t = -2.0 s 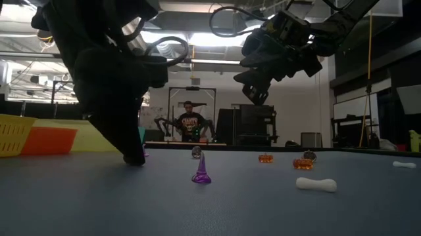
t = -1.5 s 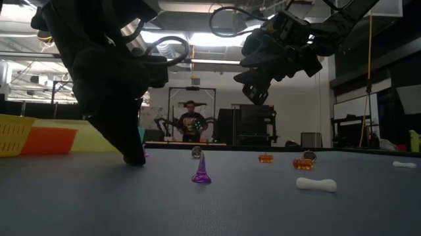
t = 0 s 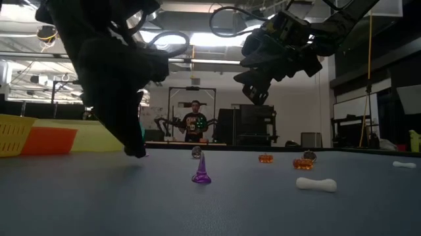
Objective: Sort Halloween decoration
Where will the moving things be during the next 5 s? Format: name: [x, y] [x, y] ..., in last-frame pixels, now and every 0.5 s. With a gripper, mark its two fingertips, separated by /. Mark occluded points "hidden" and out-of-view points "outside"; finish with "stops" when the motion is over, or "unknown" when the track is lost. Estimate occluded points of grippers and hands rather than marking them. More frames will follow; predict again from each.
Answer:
robot's left gripper: [140, 155]/[142, 155] [182, 128]/[183, 127] [176, 111]/[177, 112] [153, 116]/[154, 117] [136, 117]/[138, 119] [131, 117]/[136, 121] [131, 117]/[136, 121] [132, 111]/[138, 114] [147, 85]/[153, 85] [174, 61]/[179, 57] [184, 75]/[188, 71]
robot's right gripper: [241, 65]/[236, 78] [241, 65]/[235, 78] [241, 65]/[235, 78] [241, 65]/[236, 78] [241, 65]/[236, 78] [239, 82]/[236, 93] [236, 96]/[235, 104] [242, 115]/[243, 120] [252, 123]/[254, 127] [283, 124]/[285, 123] [299, 130]/[301, 127]

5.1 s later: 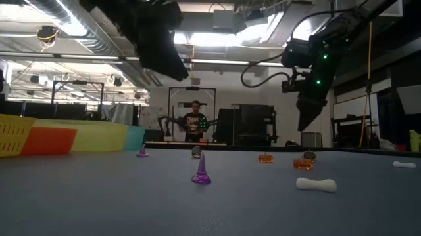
orange pumpkin ornament: [309, 155] [309, 155] [309, 155] [309, 155] [309, 155] [309, 155] [309, 155] [309, 155] [309, 155] [309, 155] [294, 143]
robot's left gripper: [184, 80]/[188, 75] [188, 79]/[192, 71] [188, 78]/[192, 69] [188, 78]/[192, 69] [188, 78]/[192, 70] [188, 78]/[192, 70] [188, 78]/[192, 70] [188, 78]/[192, 69] [188, 78]/[192, 69] [188, 78]/[192, 70] [197, 68]/[201, 59]
robot's right gripper: [300, 130]/[302, 128] [302, 132]/[304, 131] [301, 132]/[305, 132] [307, 136]/[312, 136] [306, 144]/[312, 144] [304, 149]/[310, 150] [306, 153]/[312, 153] [306, 153]/[312, 154] [306, 159]/[312, 159] [307, 159]/[310, 159] [292, 142]/[295, 145]

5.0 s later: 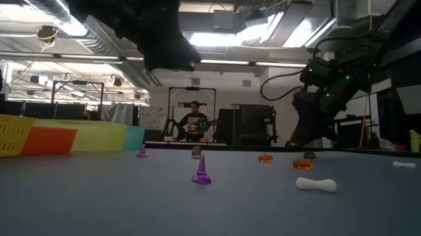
orange pumpkin ornament: [294, 143] [268, 101] [247, 62] [234, 26] [230, 24] [230, 21] [229, 22] [228, 22] hidden hidden hidden
robot's left gripper: [197, 68]/[201, 59] [217, 40]/[221, 34] [223, 32]/[227, 30] [224, 21]/[229, 20] [224, 9]/[229, 9] [224, 9]/[229, 10] [224, 9]/[229, 10] [225, 8]/[230, 9] [225, 17]/[229, 18] [223, 17]/[227, 19] [223, 19]/[226, 20]
robot's right gripper: [292, 142]/[295, 145] [264, 95]/[265, 103] [244, 60]/[244, 68] [230, 20]/[229, 29] [228, 18]/[227, 28] [227, 15]/[226, 25] [226, 16]/[226, 26] [225, 15]/[225, 26] [213, 10]/[213, 20] [213, 15]/[213, 26] [212, 16]/[213, 27]

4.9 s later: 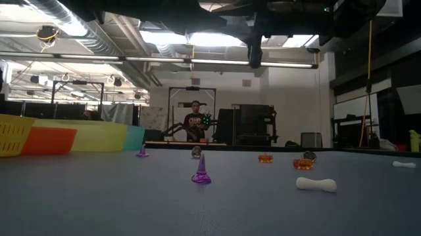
orange pumpkin ornament: hidden hidden hidden [183, 147] [164, 155] stops
dark skull ornament: [196, 152] [196, 152] [196, 152] [202, 152] [221, 151] stops
robot's left gripper: [223, 19]/[226, 20] [223, 19]/[225, 20] [223, 20]/[225, 20] [223, 19]/[225, 20] [221, 31]/[222, 31] [193, 95]/[195, 93] [177, 130]/[178, 129] [168, 158]/[166, 160] [164, 160]/[163, 162] stops
robot's right gripper: [212, 15]/[213, 26] [212, 17]/[213, 27] [213, 18]/[213, 28] [212, 13]/[213, 31] [213, 16]/[213, 37] [229, 80]/[233, 92] [234, 91]/[238, 100] stops

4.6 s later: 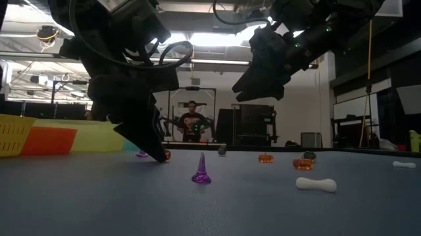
robot's left gripper: [164, 160]/[163, 162] [164, 160]/[163, 161] [164, 160]/[164, 161] [166, 157]/[166, 158] [161, 128]/[160, 128] [91, 108]/[89, 109] [44, 106]/[42, 109] [39, 105]/[35, 113] [51, 100]/[48, 109] [123, 106]/[126, 111] [147, 129]/[152, 129]

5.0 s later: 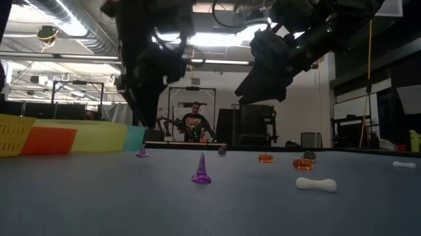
purple witch hat: [142, 152] [142, 152] [142, 152] [142, 152] [142, 152] [142, 152] [141, 151] [141, 151] [143, 145] [148, 128] [137, 98]
robot's left gripper: [147, 129]/[152, 129] [149, 135]/[155, 135] [148, 136]/[154, 136] [141, 150]/[148, 151] [141, 152]/[147, 152] [142, 152]/[146, 152] [143, 152]/[144, 152] [144, 152]/[144, 152] [144, 151]/[144, 151] [153, 132]/[153, 132] [140, 94]/[140, 94]

